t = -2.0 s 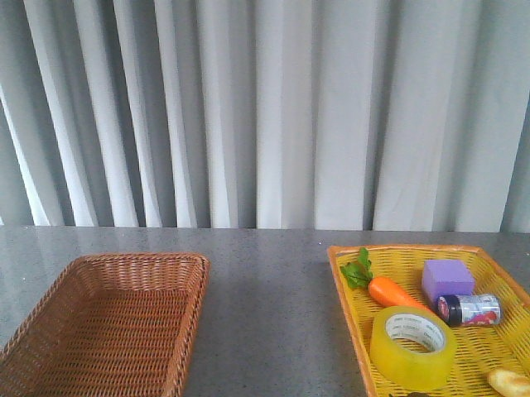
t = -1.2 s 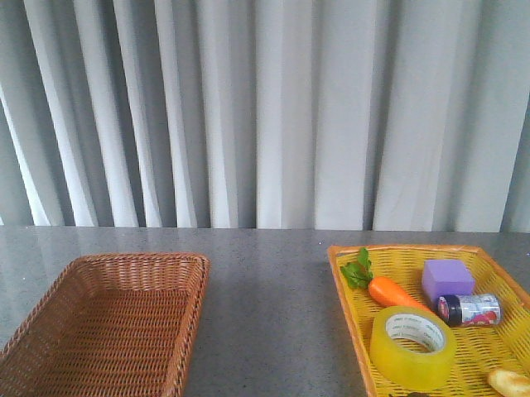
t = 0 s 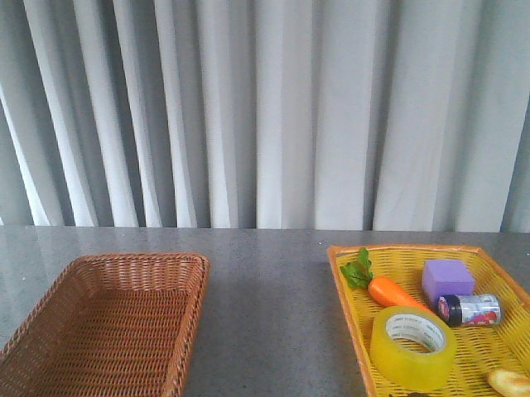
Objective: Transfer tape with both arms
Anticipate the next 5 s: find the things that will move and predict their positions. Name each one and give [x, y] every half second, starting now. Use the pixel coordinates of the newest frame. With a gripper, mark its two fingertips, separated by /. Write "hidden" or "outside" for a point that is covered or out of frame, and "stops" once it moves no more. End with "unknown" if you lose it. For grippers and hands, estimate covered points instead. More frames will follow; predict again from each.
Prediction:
yellow tape roll: [413, 347] [413, 347] [413, 347] [413, 347] [413, 347] [413, 347] [413, 347] [417, 342] [414, 306] [297, 321] [274, 362]
robot's right gripper: outside outside outside outside [523, 374]/outside [452, 337]/[495, 334] [429, 336]/[464, 336] [437, 345]/[452, 345] [447, 295]/[461, 294] [302, 297]/[314, 292] [289, 354]/[300, 346]

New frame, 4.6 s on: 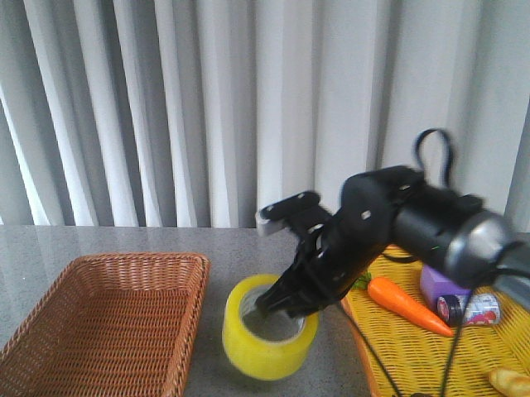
yellow tape roll: [270, 328] [275, 370] [276, 371] [276, 371] [276, 371] [276, 371] [276, 371] [276, 371] [276, 371] [276, 370] [271, 360]
robot's left gripper: outside outside outside outside [9, 339]/[57, 364] [189, 314]/[225, 343] [248, 324]/[276, 346] [250, 346]/[275, 364] [247, 358]/[261, 367] [247, 349]/[259, 357] [247, 349]/[258, 356]
robot's right gripper: [289, 310]/[301, 303] [290, 353]/[303, 343] [282, 277]/[312, 261] [437, 326]/[477, 316] outside outside stops

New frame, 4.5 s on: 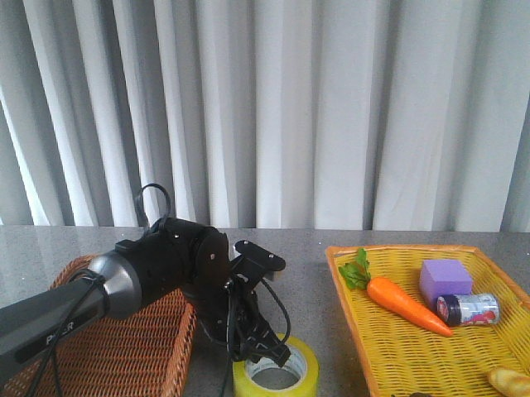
yellow tape roll: [276, 371] [271, 360] [267, 350] [242, 333] [133, 292] [117, 326] [118, 343] stops
robot's left gripper: [247, 349]/[259, 358] [247, 349]/[258, 356] [246, 350]/[256, 356] [222, 281]/[231, 288] [103, 260]/[114, 264] [92, 302]/[102, 306] [86, 310]/[103, 316] [55, 253]/[89, 263] outside/[6, 302] outside outside

